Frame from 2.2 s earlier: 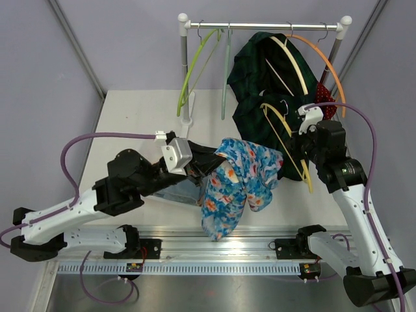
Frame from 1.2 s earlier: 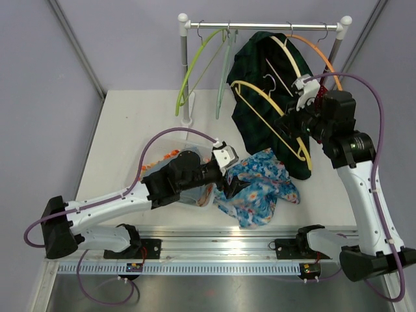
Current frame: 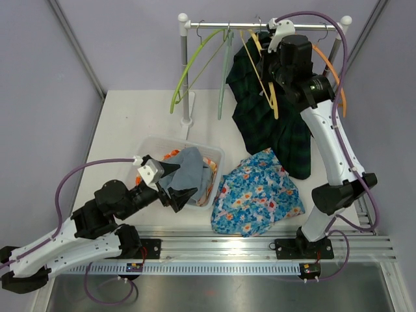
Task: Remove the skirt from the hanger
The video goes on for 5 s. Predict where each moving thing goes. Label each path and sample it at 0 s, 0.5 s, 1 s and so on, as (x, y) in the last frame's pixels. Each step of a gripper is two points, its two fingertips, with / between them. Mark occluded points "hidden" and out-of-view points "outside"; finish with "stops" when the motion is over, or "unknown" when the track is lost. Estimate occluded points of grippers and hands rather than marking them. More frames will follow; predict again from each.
blue floral skirt: (255, 195) (255, 195) (255, 195) (256, 195) (259, 195) (246, 191) (189, 165) (171, 154) (174, 166) (178, 172) (180, 173)
yellow hanger: (262, 68) (246, 70) (240, 72) stops
robot's left gripper: (181, 166)/(197, 188) (182, 170)/(198, 190) (222, 178)/(228, 204) (252, 191)/(251, 214) (256, 205)/(256, 208) (248, 177)/(248, 178) (173, 120)/(173, 120) (138, 95)/(138, 95) (159, 145)/(159, 145) (181, 170)/(182, 170) (159, 143)/(180, 158)
robot's right gripper: (259, 66)/(261, 66) (242, 70)/(244, 70) (250, 103)/(272, 88) (270, 156)/(288, 139) (284, 150)/(306, 141) (288, 148)/(310, 141) (289, 147)/(311, 140) (289, 147)/(312, 140) (289, 147)/(311, 140) (286, 149)/(308, 141) (291, 125)/(313, 112)

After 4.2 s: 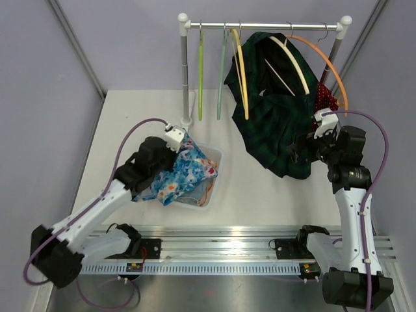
dark green plaid skirt: (274, 104) (274, 104) (274, 104) (274, 104) (271, 104) (278, 97) (279, 104) (284, 136) (286, 172) (286, 183) (277, 185)
cream hanger: (287, 66) (287, 66) (287, 66) (287, 66) (284, 65) (289, 58) (290, 64) (290, 103) (285, 147) (279, 164) (272, 170)
robot's left gripper: (174, 154)/(175, 154) (174, 163)/(187, 172) (152, 143)/(175, 158) (152, 153)/(174, 167) (152, 153)/(174, 166) (151, 153)/(174, 163) (155, 153)/(177, 165) (166, 149)/(185, 162) (210, 156)/(228, 171) (225, 152)/(242, 158) (223, 150)/(224, 150)
robot's right gripper: (288, 148)/(310, 140) (287, 147)/(308, 138) (295, 95)/(318, 82) (287, 74)/(300, 69) (286, 76)/(288, 75) (289, 69)/(291, 68) (291, 73)/(293, 72) (292, 108)/(294, 107) (289, 161)/(291, 159) (283, 174)/(285, 172) (282, 179)/(283, 177)

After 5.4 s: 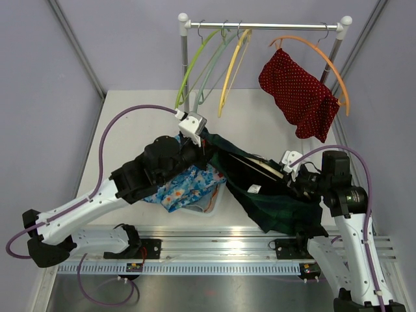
dark green plaid skirt: (270, 187) (265, 186) (260, 186) (262, 186) (265, 186) (264, 186) (262, 186) (268, 182) (269, 183) (263, 185) (259, 185)
cream hanger: (267, 171) (258, 163) (254, 160) (253, 159) (253, 156) (251, 153) (250, 153) (262, 152) (265, 154) (267, 157) (272, 154)
orange hanger: (318, 65) (318, 67) (317, 67) (317, 68) (316, 69) (315, 69) (315, 70) (314, 70) stops
robot's left gripper: (218, 144)/(218, 144) (203, 132)/(203, 132) (194, 133)/(194, 133) (191, 132)/(191, 132) (192, 136)/(192, 136) (192, 139)/(192, 139) (191, 140)/(191, 141) (215, 142)/(215, 142) (231, 145)/(231, 145) (232, 144)/(232, 144) (234, 147)/(234, 147)
robot's right gripper: (276, 181)/(277, 178) (276, 180)/(277, 177) (280, 173)/(281, 170) (277, 177)/(278, 173) (279, 173)/(279, 170) (279, 167)/(280, 165) (277, 170)/(277, 167) (277, 167)/(278, 164) (270, 165)/(271, 162) (267, 158)/(268, 156) (269, 159)/(270, 156)

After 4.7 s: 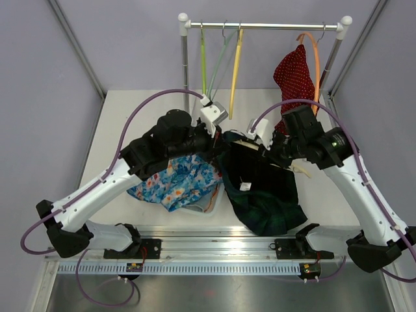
dark green plaid skirt: (260, 186) (257, 185) (255, 183) stops
cream hanger: (269, 157) (275, 151) (280, 145) (286, 140) (292, 103) (287, 75) (282, 72) stops
orange hanger: (312, 72) (311, 72) (311, 73) (310, 74) (310, 75) (308, 75) (310, 74) (313, 72) (316, 67) stops
robot's left gripper: (231, 146)/(231, 146) (227, 139)/(227, 139) (209, 128)/(210, 128) (221, 143)/(221, 143) (225, 134)/(237, 148) (189, 136)/(206, 157) (173, 156)/(191, 174) (171, 157)/(189, 176) (165, 157)/(184, 174) stops
robot's right gripper: (267, 160)/(268, 158) (289, 160)/(290, 157) (313, 177)/(314, 174) (314, 171)/(317, 168) (299, 113)/(302, 111) (287, 76)/(290, 76) (281, 76)/(284, 76) (275, 87)/(300, 81) (263, 172)/(275, 152) (246, 175)/(260, 169) (249, 155)/(249, 155)

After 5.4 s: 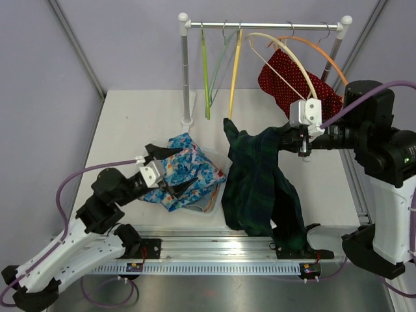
dark green plaid skirt: (263, 186) (261, 190) (243, 180) (189, 148) (178, 165) (178, 179) (182, 178) (179, 174) stops
orange hanger: (318, 65) (317, 67) (316, 68) (315, 69) (314, 71) (312, 73) (310, 75) (309, 75) (310, 75) (310, 75) (317, 74)
robot's left gripper: (184, 150)/(198, 177) (261, 148)/(259, 179) (247, 150)/(247, 151) (174, 97)/(176, 99) (168, 138)/(170, 139) (193, 167)/(194, 168) (200, 178)/(204, 181) (176, 161)/(194, 174) (157, 153)/(177, 169) (154, 159)/(175, 173) (153, 159)/(175, 173)
robot's right gripper: (260, 139)/(260, 139) (249, 141)/(249, 141) (270, 155)/(280, 118) (283, 142)/(307, 123) (283, 149)/(308, 134) (280, 156)/(302, 143) (281, 152)/(304, 139) (286, 137)/(312, 122) (295, 82)/(318, 75) (309, 65)/(323, 65) (316, 68)/(318, 68)

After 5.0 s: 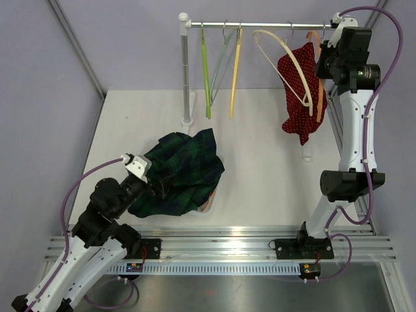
cream hanger: (286, 70) (287, 72) (282, 74) (279, 72) (278, 70) (276, 68) (276, 69) (276, 70) (275, 72) (277, 73) (281, 73)
red polka dot skirt: (302, 92) (304, 85) (304, 100) (303, 131) (290, 152) (281, 160) (283, 159) (285, 162) (289, 162) (280, 159) (283, 159)
orange hanger: (318, 73) (325, 67) (323, 82) (320, 116) (308, 136) (300, 143) stops
robot's left gripper: (153, 159)/(175, 173) (154, 159)/(175, 174) (155, 159)/(176, 174) (167, 160)/(184, 178) (224, 162)/(237, 186) (267, 178)/(281, 197) (284, 185)/(284, 185) (258, 158)/(258, 158) (270, 175)/(279, 195) (289, 190)/(299, 206) (274, 183)/(274, 183)
robot's right gripper: (317, 68)/(319, 68) (324, 63)/(326, 63) (322, 80)/(325, 80) (320, 113)/(322, 113) (304, 141)/(306, 141) (299, 143)/(301, 143) (300, 144)/(302, 144) (310, 146)/(312, 146) (304, 146)/(306, 146) (299, 146)/(300, 146) (303, 146)/(305, 146)

